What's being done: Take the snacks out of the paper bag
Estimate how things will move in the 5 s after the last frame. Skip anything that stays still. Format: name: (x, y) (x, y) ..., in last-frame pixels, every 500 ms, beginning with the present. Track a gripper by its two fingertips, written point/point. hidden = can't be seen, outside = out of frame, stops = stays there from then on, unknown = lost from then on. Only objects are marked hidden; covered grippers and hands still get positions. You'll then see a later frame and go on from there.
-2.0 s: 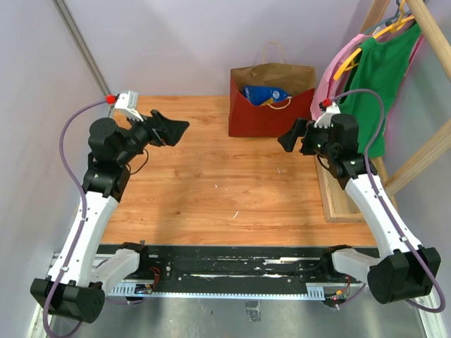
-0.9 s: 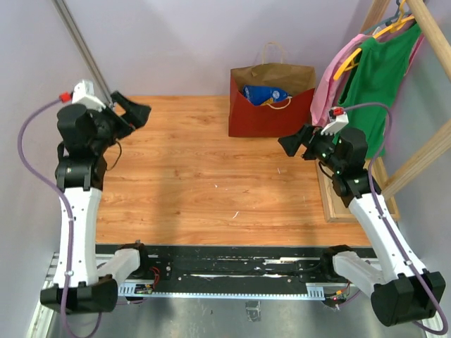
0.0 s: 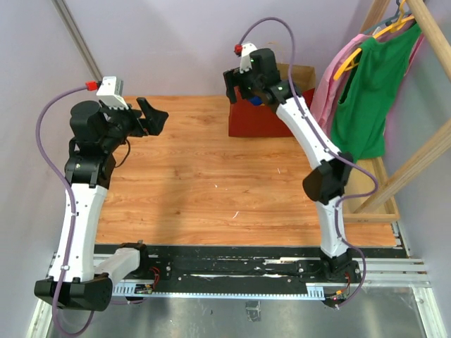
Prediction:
blue Doritos bag: (266, 99) (266, 99) (266, 99) (266, 99) (266, 99) (266, 99) (266, 99) (267, 100) (268, 102) (269, 104) (271, 109)
robot's left gripper: (143, 112)/(167, 112) (168, 115)/(185, 123) (187, 127)/(195, 156) (179, 108)/(195, 121) (175, 100)/(193, 100) (178, 88)/(195, 85) (178, 96)/(194, 88) (160, 93)/(179, 83) (147, 105)/(161, 91) (176, 93)/(196, 89) (193, 87)/(213, 98)
robot's right gripper: (227, 95)/(248, 86) (229, 106)/(238, 102) (216, 114)/(233, 104) (268, 87)/(296, 75) (277, 104)/(304, 97) (273, 104)/(298, 98) (269, 109)/(290, 104) (276, 105)/(276, 105) (276, 116)/(277, 116) (279, 125)/(280, 125) (283, 142)/(284, 142)

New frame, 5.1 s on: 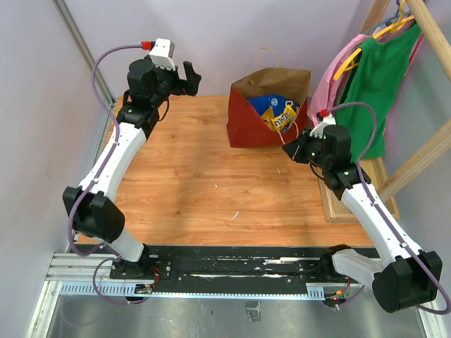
red paper bag: (268, 108) (270, 110) (278, 135) (281, 150) (278, 143) (273, 130) (270, 124) stops
blue Doritos bag: (272, 111) (275, 114) (278, 137) (279, 150) (275, 147) (272, 137) (271, 131) stops
yellow M&M's packet: (283, 119) (285, 123) (289, 142) (291, 154) (291, 150) (288, 140) (284, 137) stops
purple snack packet: hidden hidden hidden hidden (256, 142) (252, 133) (249, 126) stops
robot's left gripper: (175, 72)/(200, 76) (167, 97)/(189, 91) (193, 87)/(212, 91) (218, 127)/(226, 146) (221, 134)/(227, 155) (211, 122)/(223, 133) (209, 134)/(220, 149) (229, 142)/(234, 165) (235, 149)/(252, 163) (238, 151)/(256, 165) (250, 152)/(269, 165)
robot's right gripper: (284, 147)/(284, 147) (284, 161)/(284, 161) (283, 201)/(283, 202) (278, 208)/(279, 208) (266, 189)/(266, 189) (253, 164)/(254, 165) (235, 178)/(255, 176) (255, 180)/(277, 173) (274, 136)/(300, 129) (262, 118)/(278, 106) (268, 117)/(269, 117)

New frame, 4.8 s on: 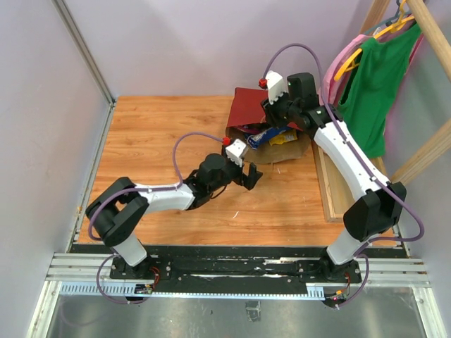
blue Doritos bag: (270, 133) (270, 133) (270, 133) (270, 134) (272, 138) stops
yellow M&M's packet: (283, 138) (283, 138) (283, 138) (283, 141) (270, 152) (265, 157) (265, 158) (265, 158) (264, 158) (265, 157) (267, 156)
robot's left gripper: (245, 159)/(262, 173) (248, 145)/(268, 157) (249, 137)/(269, 149) (257, 145)/(257, 145) (254, 133)/(254, 133) (256, 127)/(256, 127) (257, 131)/(257, 131) (257, 131)/(257, 131) (256, 133)/(256, 133) stops
robot's right gripper: (266, 120)/(272, 115) (269, 117)/(269, 116) (268, 120)/(268, 120) (268, 121)/(268, 120) (267, 119)/(269, 118) (274, 122)/(300, 114) (288, 167)/(301, 171) (269, 168)/(277, 172) (272, 156)/(279, 161) (270, 155)/(277, 160) (273, 158)/(274, 159)

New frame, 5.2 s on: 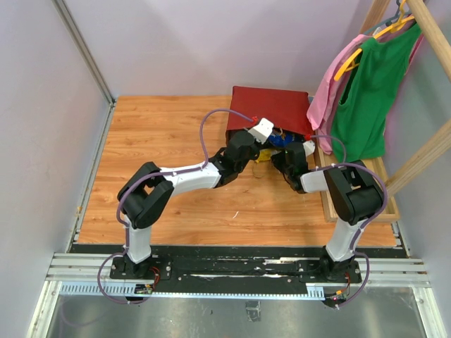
yellow M&M's packet: (268, 155) (273, 153) (285, 185) (293, 200) (293, 190) (293, 190) (302, 189) (309, 188) stops
robot's left gripper: (255, 136)/(255, 136) (255, 137)/(255, 137) (255, 137)/(255, 137) (253, 141)/(253, 141) (253, 142)/(253, 142) (250, 147)/(250, 147) (248, 148)/(248, 148) (246, 146)/(246, 146) (243, 146)/(243, 146) stops
robot's right gripper: (273, 156)/(274, 157) (277, 152)/(277, 152) (295, 189)/(295, 190) (300, 189)/(305, 191) (287, 175)/(309, 181) (290, 193)/(304, 197) (297, 192)/(300, 193) (311, 188)/(314, 187) (292, 192)/(313, 182) (293, 184)/(305, 185) (302, 194)/(310, 194)

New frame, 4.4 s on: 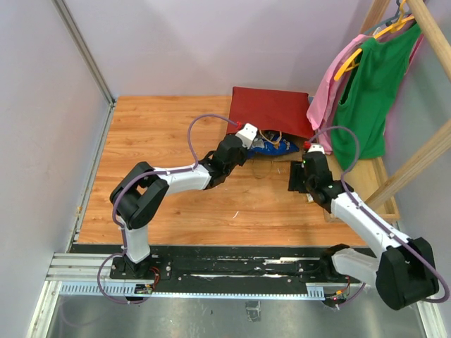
yellow M&M's packet: (311, 189) (311, 188) (311, 187) (309, 184) stops
robot's left gripper: (242, 147)/(242, 147) (240, 149)/(240, 149) (239, 149)/(239, 149) (237, 149)/(237, 149) (236, 149)/(236, 149) (236, 149)/(236, 149) (236, 149)/(236, 149) (235, 149)/(235, 149) (234, 151)/(234, 151) stops
robot's right gripper: (289, 182)/(304, 183) (301, 194)/(310, 194) (313, 188)/(314, 188) (308, 186)/(309, 186) (305, 174)/(307, 175) (306, 195)/(307, 196) (309, 171)/(311, 172) (297, 170)/(321, 176) (306, 172)/(315, 185) (308, 173)/(314, 197) (311, 172)/(313, 195)

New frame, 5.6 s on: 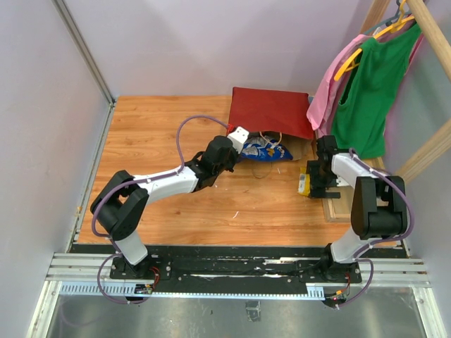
blue Doritos bag: (266, 149) (266, 149) (254, 147) (227, 140) (186, 134) (137, 130) (123, 124) (176, 119) (184, 123) stops
robot's left gripper: (234, 154)/(234, 154) (234, 152)/(234, 152) (240, 136)/(240, 136) (219, 116)/(219, 116) (142, 91)/(142, 91) (113, 94)/(113, 94) (104, 95)/(104, 95) (170, 96)/(190, 105) (133, 85)/(147, 81) (144, 125)/(159, 116) (139, 125)/(147, 120)
robot's right gripper: (309, 175)/(311, 197) (317, 153)/(321, 178) (326, 163)/(337, 188) (329, 166)/(342, 190) (329, 169)/(344, 192) (321, 167)/(338, 188) (311, 167)/(330, 185) (312, 166)/(332, 183) (307, 167)/(328, 182) (306, 166)/(327, 182) (303, 166)/(324, 181)

